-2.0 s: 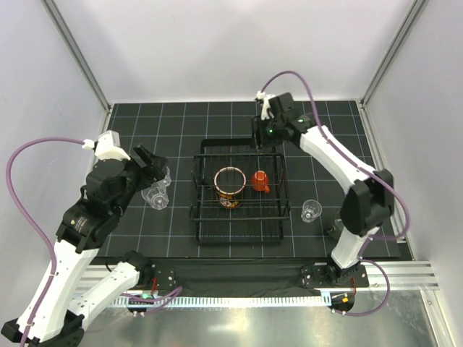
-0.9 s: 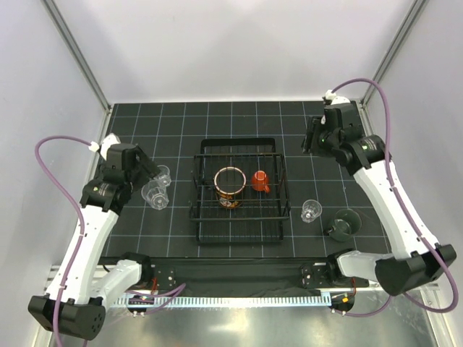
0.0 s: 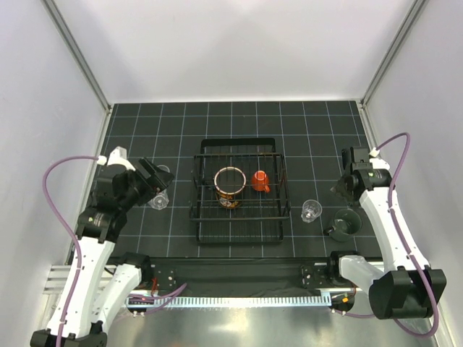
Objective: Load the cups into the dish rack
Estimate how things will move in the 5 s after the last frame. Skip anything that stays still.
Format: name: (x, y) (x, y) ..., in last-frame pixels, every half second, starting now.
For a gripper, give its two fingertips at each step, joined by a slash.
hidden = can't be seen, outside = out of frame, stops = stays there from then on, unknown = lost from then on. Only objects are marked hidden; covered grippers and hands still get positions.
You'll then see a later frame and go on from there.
grey-green mug: (345, 225) (345, 225) (348, 225) (347, 187) (309, 118) (285, 104) (273, 111) (268, 113) (237, 104) (184, 91) (162, 99)
robot's left gripper: (156, 188)/(172, 176) (158, 190)/(175, 180) (155, 181)/(171, 173) (169, 170)/(180, 162) (197, 137)/(200, 134) (245, 138)/(247, 139) (264, 139)/(268, 140) (271, 136)/(273, 137) (266, 138)/(267, 138) (184, 111)/(185, 111) (171, 119)/(172, 118)
robot's right gripper: (337, 195)/(347, 203) (337, 207)/(345, 215) (340, 213)/(341, 214) (337, 182)/(337, 183) (309, 108)/(310, 108) (295, 100)/(295, 100) (283, 110)/(283, 110) (278, 112)/(278, 112) (274, 115)/(273, 116) (291, 131)/(298, 131) (306, 137)/(316, 135)

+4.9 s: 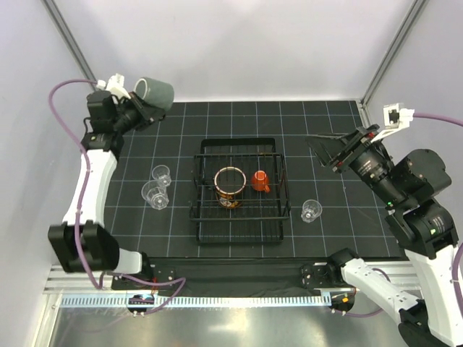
grey-green mug: (154, 95) (200, 115) (224, 136) (229, 148) (228, 152) stops
robot's left gripper: (163, 113)/(164, 112) (197, 130)/(198, 130) (220, 153)/(221, 154) (220, 163)/(221, 164) (216, 163)/(220, 165) (214, 161)/(222, 166) (208, 157)/(217, 161) (200, 144)/(212, 148) (171, 153)/(183, 149) (162, 174)/(175, 167) (156, 192)/(168, 183)
robot's right gripper: (305, 136)/(314, 134) (306, 140)/(316, 138) (310, 142)/(320, 140) (310, 144)/(321, 143) (310, 145)/(321, 143) (310, 145)/(321, 143) (308, 146)/(319, 145) (304, 147)/(315, 145) (294, 147)/(305, 146) (288, 149)/(298, 148) (288, 149)/(299, 148)

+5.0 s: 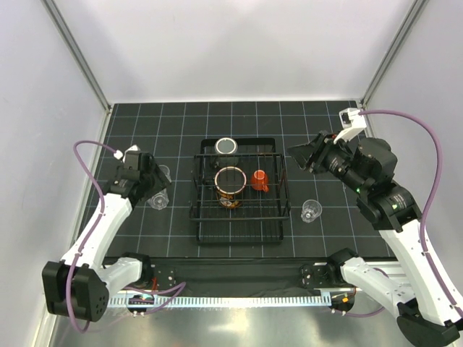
large clear glass: (155, 195) (155, 195) (153, 199) (150, 203) (148, 183) (180, 147) (191, 145) (191, 148) (190, 150) (194, 144) (242, 117)
robot's left gripper: (156, 192)/(168, 183) (159, 193)/(168, 187) (160, 196)/(165, 193) (158, 196)/(158, 196) (148, 175)/(148, 175) (171, 146)/(171, 146) (175, 145)/(175, 145) (174, 150)/(174, 150) (174, 151)/(174, 151) (172, 149)/(170, 153) (158, 162)/(170, 158)
robot's right gripper: (288, 149)/(299, 148) (288, 150)/(299, 149) (288, 151)/(298, 150) (287, 151)/(298, 151) (281, 155)/(291, 153) (258, 162)/(268, 156) (232, 175)/(237, 160) (211, 155)/(215, 143) (197, 155)/(201, 147) (195, 150)/(203, 144) (250, 98)/(269, 99)

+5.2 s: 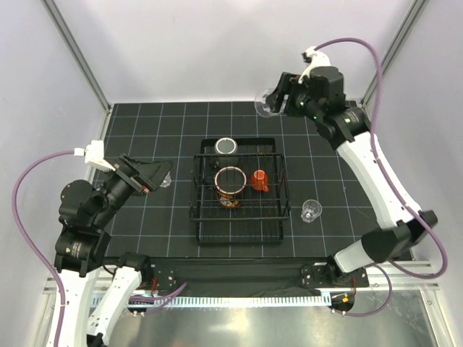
large clear glass: (268, 103) (265, 141) (262, 151) (259, 155) (257, 159) (257, 166) (263, 165) (262, 159) stops
small orange cup: (260, 181) (260, 181) (260, 182) (260, 183) (260, 185) (260, 192) stops
robot's left gripper: (158, 165)/(171, 160) (159, 168)/(173, 161) (161, 171)/(175, 163) (160, 171)/(174, 164) (160, 172)/(173, 164) (161, 173)/(174, 165) (161, 173)/(175, 165) (161, 176)/(175, 166) (148, 182)/(165, 169) (142, 187)/(161, 172) (146, 191)/(164, 176)
robot's right gripper: (266, 101)/(286, 103) (259, 140)/(277, 139) (256, 146)/(273, 144) (253, 152)/(270, 150) (251, 160)/(268, 157) (250, 168)/(267, 164) (257, 170)/(274, 164) (255, 158)/(272, 153) (254, 160)/(270, 156) (252, 161)/(269, 155) (250, 157)/(270, 151)

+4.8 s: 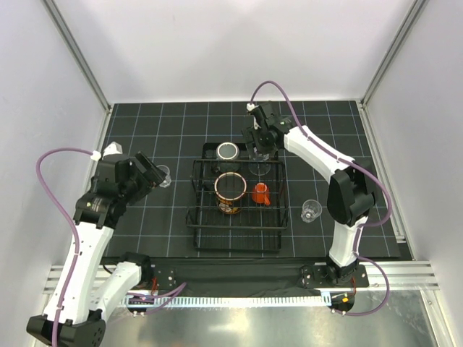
small clear glass: (161, 176) (161, 176) (162, 174) (163, 172) (164, 169) (165, 168) (164, 171) (160, 160) (177, 151) (196, 150) (200, 159)
robot's left gripper: (145, 189)/(164, 175) (146, 192)/(163, 177) (142, 193)/(156, 180) (150, 193)/(158, 184) (146, 186)/(153, 177) (148, 177)/(159, 160) (156, 180)/(161, 173) (158, 173)/(158, 173) (171, 140)/(171, 140) (194, 152)/(194, 152) (197, 157)/(197, 157)
robot's right gripper: (250, 157)/(269, 151) (259, 146)/(280, 142) (281, 147)/(305, 144) (287, 152)/(312, 149) (286, 154)/(311, 151) (285, 155)/(309, 151) (286, 154)/(310, 151) (281, 157)/(304, 153) (259, 152)/(277, 143) (217, 168)/(224, 154) (209, 161)/(214, 148)

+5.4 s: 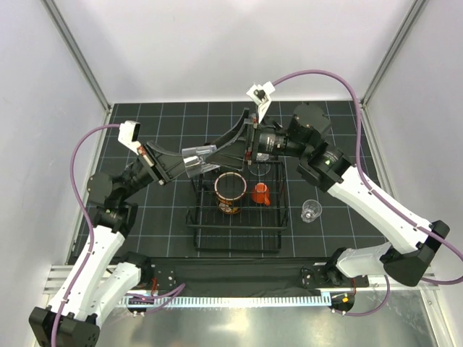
small clear glass: (200, 160) (199, 160) (217, 144) (251, 121) (270, 128) (268, 148) (264, 161) (263, 169) (263, 173) (263, 178) (263, 181)
robot's left gripper: (197, 157)/(197, 157) (197, 157)/(197, 157) (196, 161)/(199, 159) (175, 163)/(187, 157) (167, 171)/(182, 165) (169, 174)/(184, 168) (170, 176)/(186, 170) stops
robot's right gripper: (206, 161)/(209, 150) (202, 160)/(204, 153) (206, 151)/(213, 146) (260, 111)/(273, 110) (267, 123)/(280, 121) (260, 144)/(272, 141) (256, 161)/(267, 157) (256, 167)/(267, 163) (256, 168)/(267, 164) (257, 176)/(268, 172) (254, 179)/(265, 175)

